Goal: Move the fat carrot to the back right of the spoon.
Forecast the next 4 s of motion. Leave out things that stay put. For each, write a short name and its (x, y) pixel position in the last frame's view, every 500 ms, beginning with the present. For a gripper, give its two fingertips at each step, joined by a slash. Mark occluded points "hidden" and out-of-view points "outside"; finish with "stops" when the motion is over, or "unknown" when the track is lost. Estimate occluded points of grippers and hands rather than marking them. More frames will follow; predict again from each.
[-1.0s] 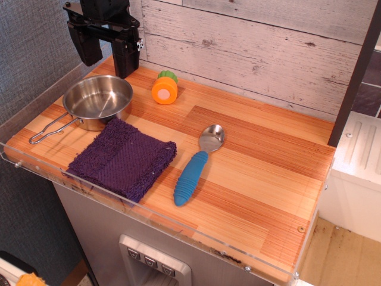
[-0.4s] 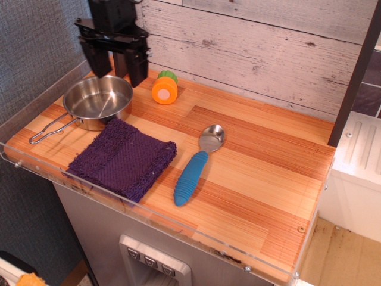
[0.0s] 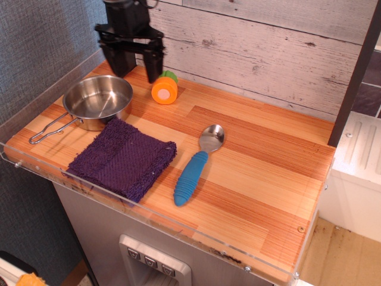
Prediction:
fat orange toy carrot: (165, 88) (165, 88) (165, 89) (173, 91) (211, 101) (243, 110) (255, 120) (266, 129) (273, 135)
black robot gripper: (121, 76)/(152, 82) (133, 81)/(162, 88) (144, 87)/(172, 94) (161, 94)/(188, 101) (198, 104)/(227, 113) (231, 113)/(260, 125) (241, 121)/(271, 136) (252, 128)/(283, 147) (236, 119)/(270, 139)

